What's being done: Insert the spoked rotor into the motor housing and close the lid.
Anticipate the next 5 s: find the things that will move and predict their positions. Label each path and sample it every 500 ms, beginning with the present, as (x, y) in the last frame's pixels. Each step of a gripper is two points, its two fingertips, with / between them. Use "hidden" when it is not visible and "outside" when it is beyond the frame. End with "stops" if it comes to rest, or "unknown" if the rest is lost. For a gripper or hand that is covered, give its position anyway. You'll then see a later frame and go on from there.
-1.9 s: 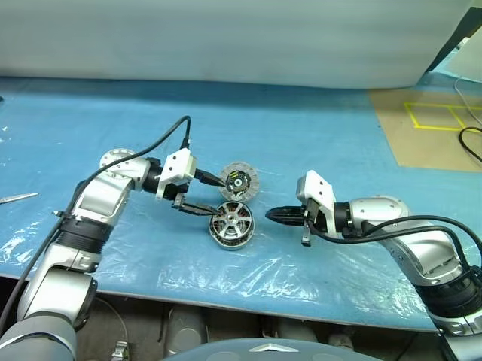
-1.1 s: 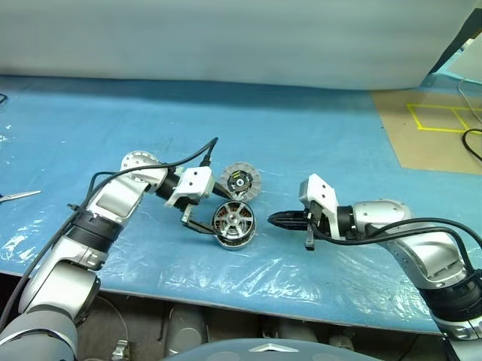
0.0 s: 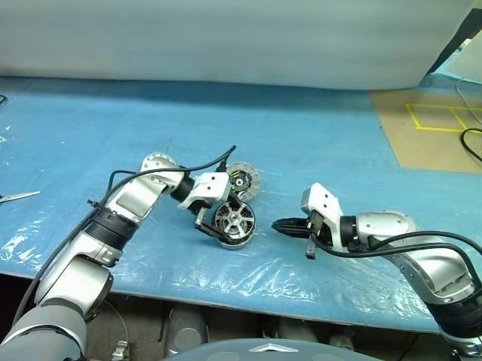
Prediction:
spoked rotor: (233, 220) (233, 220) (240, 217) (233, 209) (217, 184) (197, 208) (197, 206) (198, 208) (199, 210) stops
round motor housing: (233, 227) (233, 227) (241, 223) stops
round silver motor lid: (240, 181) (240, 181) (244, 178) (250, 178) (248, 178) stops
left gripper: (242, 205)/(231, 241) (236, 211)/(229, 226) (239, 207)/(234, 223) (232, 199)/(227, 214) (212, 178)/(215, 192) (190, 202)/(195, 214) (191, 201)/(196, 213) (191, 202)/(197, 214) (193, 204)/(198, 216) stops
right gripper: (272, 224)/(272, 227) (273, 223)/(273, 226) (272, 224)/(272, 227) (268, 219)/(268, 222) (248, 214)/(248, 217) (237, 214)/(237, 217) (233, 217)/(233, 220) (233, 214)/(233, 217) (235, 213)/(235, 216) (232, 217)/(232, 220) (232, 219)/(232, 222)

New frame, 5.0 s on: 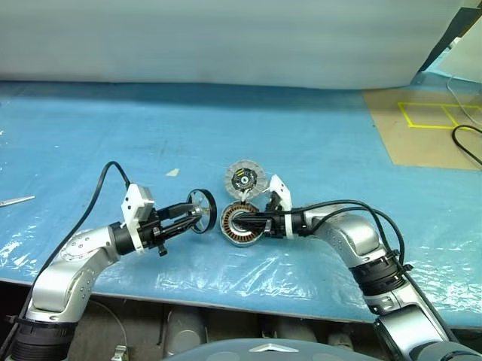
spoked rotor: (201, 211) (202, 213) (202, 217) (203, 220) (203, 218) (211, 213) (228, 208) (237, 211) (241, 216) stops
left gripper: (195, 206)/(200, 217) (196, 208)/(201, 219) (196, 212)/(202, 223) (196, 215)/(202, 226) (197, 214)/(203, 224) (206, 207)/(210, 219) (223, 200)/(225, 213) (234, 201)/(233, 215) (239, 206)/(239, 220) stops
right gripper: (232, 219)/(232, 222) (230, 220)/(230, 223) (231, 209)/(232, 212) (232, 223)/(232, 226) (231, 212)/(232, 215) (246, 200)/(246, 202) (266, 212)/(267, 214) (278, 225)/(279, 227) stops

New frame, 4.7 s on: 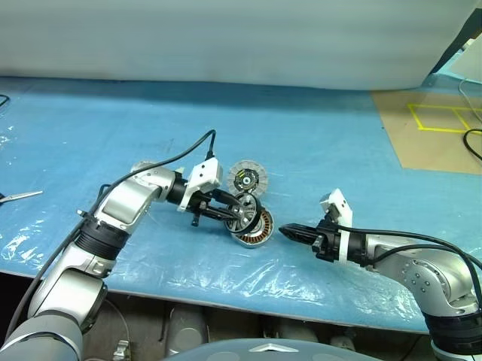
spoked rotor: (243, 214) (243, 215) (242, 217) (244, 219) (249, 223) (247, 223) (246, 223) (246, 223) (247, 223) (252, 223) (252, 223)
left gripper: (241, 204)/(240, 217) (241, 205)/(239, 219) (240, 207)/(238, 221) (241, 204)/(238, 222) (240, 197)/(239, 222) (229, 201)/(239, 223) (210, 201)/(224, 218) (208, 191)/(222, 206) (206, 167)/(217, 174) (225, 162)/(227, 164) (246, 167)/(246, 171)
right gripper: (279, 228)/(279, 230) (280, 227)/(280, 229) (281, 226)/(281, 228) (280, 226)/(281, 228) (275, 222)/(276, 224) (249, 205)/(249, 208) (238, 216)/(239, 219) (244, 217)/(244, 220) (245, 205)/(246, 208) (248, 212)/(249, 215) (255, 217)/(255, 220)

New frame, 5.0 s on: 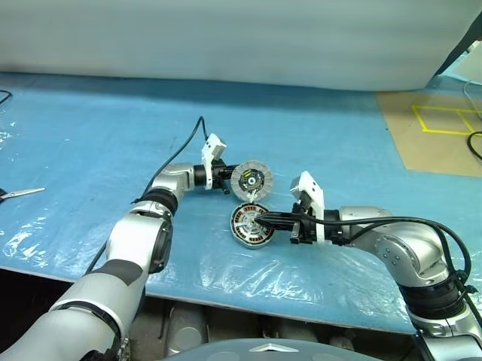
round motor housing: (252, 226) (254, 227) (256, 227) (253, 227) (250, 226) (248, 225) (246, 223) (244, 222) (241, 217) stops
round silver motor lid: (252, 180) (258, 206) (261, 221) (256, 223) (253, 222) (252, 220) (250, 218) (247, 217) (240, 213) stops
left gripper: (246, 167)/(246, 171) (258, 189)/(257, 192) (263, 208)/(261, 211) (249, 210)/(249, 214) (213, 218)/(213, 221) (210, 217)/(211, 220) (214, 216)/(215, 219) (215, 221)/(217, 223) (199, 216)/(200, 219) (193, 214)/(195, 216) (210, 214)/(212, 216)
right gripper: (255, 217)/(255, 220) (293, 200)/(293, 203) (306, 192)/(306, 195) (281, 201)/(279, 210) (264, 203)/(259, 231) (256, 200)/(250, 231) (251, 199)/(244, 227) (247, 199)/(242, 226) (239, 197)/(234, 223) stops

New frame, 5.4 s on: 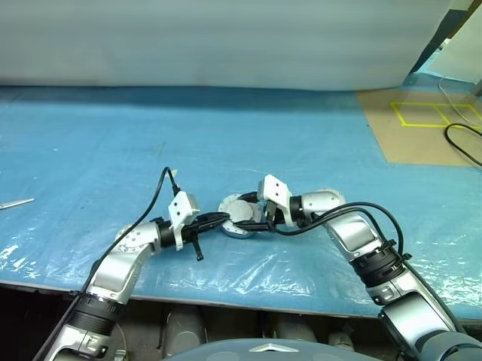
round motor housing: (240, 217) (241, 217) (241, 218) (242, 218) (242, 219) (241, 218) (238, 216) (234, 215) (227, 213) (223, 204) (209, 176)
round silver motor lid: (240, 213) (241, 213) (241, 213) (242, 214) (242, 215) (241, 215) (238, 214) (234, 213) (227, 211) (223, 201) (208, 174)
left gripper: (228, 214)/(230, 217) (227, 212)/(228, 215) (225, 211)/(226, 214) (224, 211)/(225, 214) (224, 212)/(225, 214) (224, 213)/(224, 216) (220, 213)/(221, 216) (217, 209)/(219, 211) (207, 192)/(209, 194) (179, 188)/(181, 191) (165, 172)/(170, 178)
right gripper: (238, 198)/(233, 224) (239, 197)/(233, 225) (239, 196)/(233, 227) (250, 200)/(242, 225) (273, 213)/(264, 220) (249, 221)/(254, 223) (249, 217)/(252, 221) (246, 215)/(249, 219) (240, 212)/(243, 217) (236, 201)/(240, 205) (224, 174)/(229, 179)

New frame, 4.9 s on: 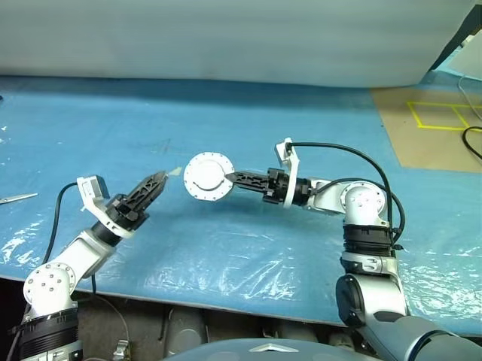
round motor housing: (209, 178) (209, 167) (206, 167) (206, 167) (207, 165) (209, 161) (208, 159) (193, 158) (162, 159) (146, 160) (146, 159)
round silver motor lid: (209, 176) (208, 165) (206, 165) (206, 165) (207, 163) (209, 160) (208, 157) (193, 155) (162, 156) (146, 156) (146, 154)
left gripper: (165, 171)/(168, 177) (166, 173)/(176, 182) (188, 165)/(193, 174) (207, 160)/(205, 169) (212, 157)/(209, 165) (215, 153)/(212, 162) (213, 150)/(210, 159) (198, 149)/(196, 158) (168, 150)/(167, 160) (137, 149)/(139, 160) (100, 141)/(119, 138)
right gripper: (224, 176)/(229, 181) (224, 165)/(228, 171) (221, 165)/(226, 171) (221, 165)/(226, 171) (223, 162)/(228, 169) (225, 158)/(231, 166) (223, 158)/(230, 166) (220, 161)/(227, 168) (226, 164)/(229, 168) (225, 170)/(228, 172) (233, 167)/(236, 169)

